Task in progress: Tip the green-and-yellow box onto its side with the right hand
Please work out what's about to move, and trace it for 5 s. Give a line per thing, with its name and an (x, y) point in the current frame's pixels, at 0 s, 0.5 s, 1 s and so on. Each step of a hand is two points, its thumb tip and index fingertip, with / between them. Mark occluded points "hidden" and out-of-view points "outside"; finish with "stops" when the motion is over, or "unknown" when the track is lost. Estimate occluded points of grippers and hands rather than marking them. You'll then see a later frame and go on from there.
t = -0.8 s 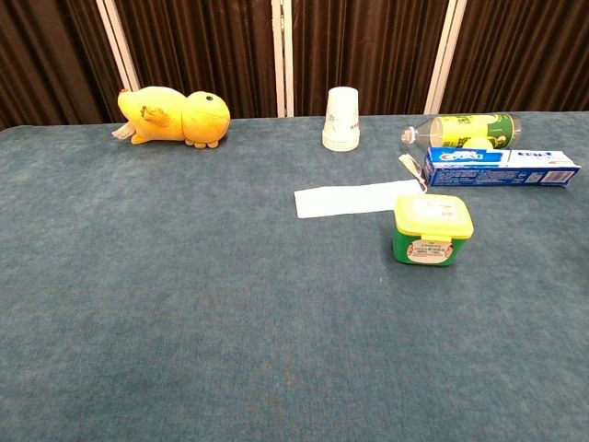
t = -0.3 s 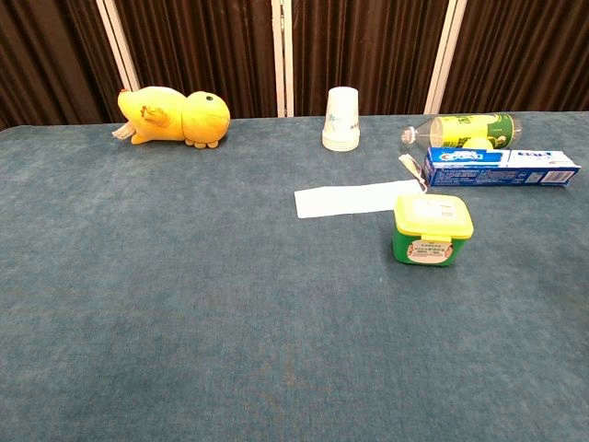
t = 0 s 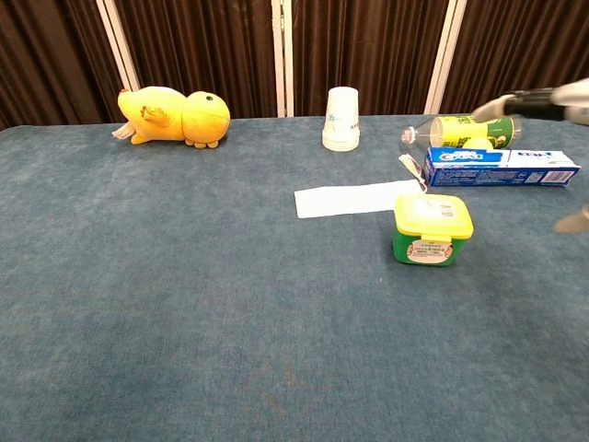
green box with yellow lid: (431, 229) (431, 229) (431, 229) (429, 227) (414, 210) (411, 216) (430, 251) (451, 273) (459, 274) stops
right robot hand: (556, 227)/(475, 117) (481, 248)/(406, 162) (437, 265)/(365, 197) (440, 250)/(387, 206) (422, 235)/(380, 184) (420, 243)/(381, 186) (443, 280)/(396, 217) (496, 299)/(433, 217) (538, 304)/(447, 205) (500, 313)/(388, 233) (459, 310)/(360, 267)

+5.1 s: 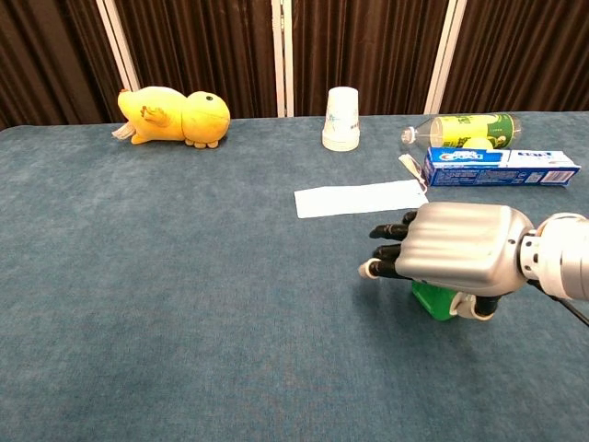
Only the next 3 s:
green box with yellow lid: (457, 274) (454, 258) (431, 234) (437, 261) (456, 290) (478, 300) (478, 300)
right robot hand: (456, 308)/(363, 273) (450, 294)/(419, 279) (421, 254)/(388, 227) (426, 273)/(398, 243) (449, 320)/(400, 240) (545, 308)/(464, 200) outside

